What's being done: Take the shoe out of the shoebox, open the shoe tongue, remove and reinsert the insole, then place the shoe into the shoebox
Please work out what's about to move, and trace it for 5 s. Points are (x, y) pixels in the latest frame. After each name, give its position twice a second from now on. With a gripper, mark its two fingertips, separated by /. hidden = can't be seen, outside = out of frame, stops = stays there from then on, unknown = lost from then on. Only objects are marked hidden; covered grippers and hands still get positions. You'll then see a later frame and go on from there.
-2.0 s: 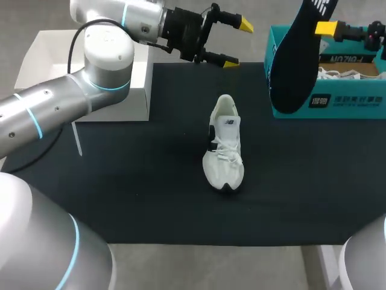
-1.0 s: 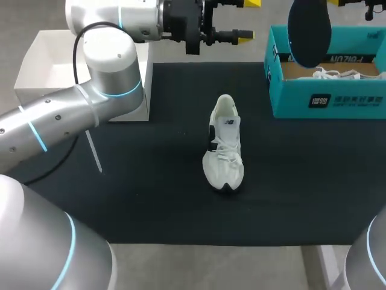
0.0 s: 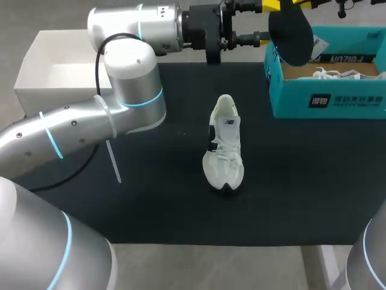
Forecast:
black and blue insole: (290, 19) (285, 20) (279, 21) (263, 17) (254, 17) (244, 17) (238, 16) (237, 12) (232, 17) (231, 29) (232, 36)
robot's left gripper: (278, 9)/(275, 36) (280, 24)/(279, 37) (280, 33)/(280, 34) (261, 29)/(260, 30) (246, 28)/(246, 29) (244, 23)/(244, 25) (235, 17)/(235, 19) (234, 6)/(234, 8) (231, 5)/(231, 7) (231, 12)/(231, 13) (229, 12)/(229, 12)
robot's right gripper: (292, 2)/(292, 3) (288, 6)/(288, 7) outside/(288, 3) outside/(302, 9) outside/(312, 29) stops

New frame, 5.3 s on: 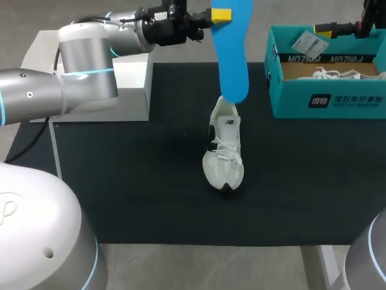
black and blue insole: (233, 39) (232, 43) (234, 50) (239, 52) (242, 51) (242, 51) (239, 52) (234, 50) (233, 50) (232, 52) (232, 53)
robot's left gripper: (231, 17)/(231, 16) (233, 28)/(233, 27) (234, 36)/(234, 35) (238, 38)/(238, 36) (243, 35)/(243, 34) (242, 34)/(242, 33) (242, 37)/(242, 36) (235, 35)/(235, 34) (236, 35)/(236, 34) (233, 35)/(233, 34) (233, 37)/(233, 36)
robot's right gripper: outside/(313, 29) outside/(313, 29) outside/(313, 29) outside/(305, 8) outside/(287, 4) outside outside (218, 6)/(259, 8) (207, 33)/(246, 31) (212, 34)/(251, 36) (214, 35)/(252, 37)

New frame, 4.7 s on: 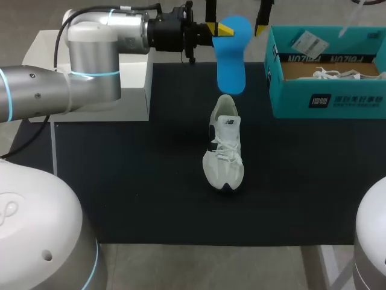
robot's right gripper: (214, 34)/(252, 37) (214, 35)/(252, 37) (215, 35)/(253, 37) (215, 35)/(252, 37) (214, 11)/(251, 20) outside/(267, 13) outside/(271, 16) (262, 7)/(277, 31) (273, 25)/(278, 52) (276, 27)/(275, 56) (275, 25)/(274, 54)

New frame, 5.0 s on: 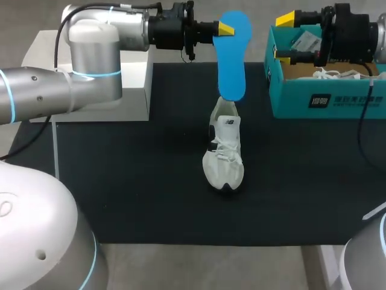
black and blue insole: (232, 53) (232, 42) (234, 36) (236, 31) (236, 24) (234, 22) (234, 22) (236, 21) (239, 20) (243, 18) (246, 18)
robot's left gripper: (233, 36)/(233, 35) (231, 26)/(231, 25) (233, 26)/(233, 26) (234, 24)/(234, 25) (234, 21)/(234, 22) (234, 23)/(234, 25) (234, 26)/(234, 27) (235, 33)/(235, 34) (237, 31)/(237, 32) (243, 30)/(243, 31) (247, 27)/(247, 28)
robot's right gripper: (275, 25)/(274, 54) (276, 25)/(274, 54) (276, 25)/(274, 54) (276, 25)/(274, 54) (276, 25)/(274, 54) (276, 25)/(274, 54) (276, 25)/(274, 54) (276, 22)/(275, 50) (266, 21)/(267, 35) (255, 21)/(256, 33) (249, 26)/(249, 33)

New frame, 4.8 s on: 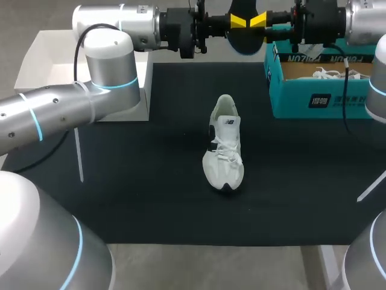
black and blue insole: (245, 18) (247, 18) (254, 10) (254, 8) (255, 5) (253, 4) (242, 15) (248, 29) (252, 34) (251, 39) (246, 50)
robot's left gripper: (245, 27)/(245, 28) (247, 26)/(247, 27) (225, 22)/(224, 39) (180, 19)/(172, 45) (172, 17)/(163, 43) stops
robot's right gripper: (250, 25)/(250, 34) (249, 30)/(249, 32) (256, 19)/(257, 20) (260, 4)/(261, 5) (258, 2)/(259, 3) outside/(258, 0) (241, 27)/(241, 28) (247, 54)/(247, 54) (251, 55)/(251, 55) (250, 60)/(250, 60) (245, 74)/(246, 74)

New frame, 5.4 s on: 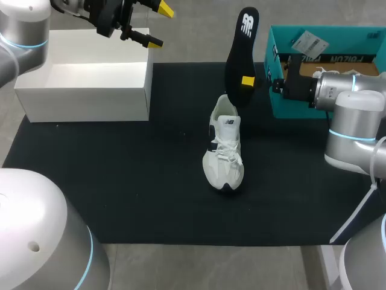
black and blue insole: (242, 59) (238, 66) (229, 74) (228, 85) (227, 95) (227, 98) (227, 100) (227, 106) (226, 110) (226, 113) (227, 117)
robot's right gripper: (242, 81)/(243, 81) (238, 88)/(239, 88) (231, 96)/(231, 96) (229, 108)/(229, 108) (225, 122)/(225, 122) (228, 110)/(230, 110) (229, 111)/(230, 111) (227, 122)/(228, 122) (230, 104)/(235, 103) (227, 117)/(227, 117) (226, 116)/(228, 116)

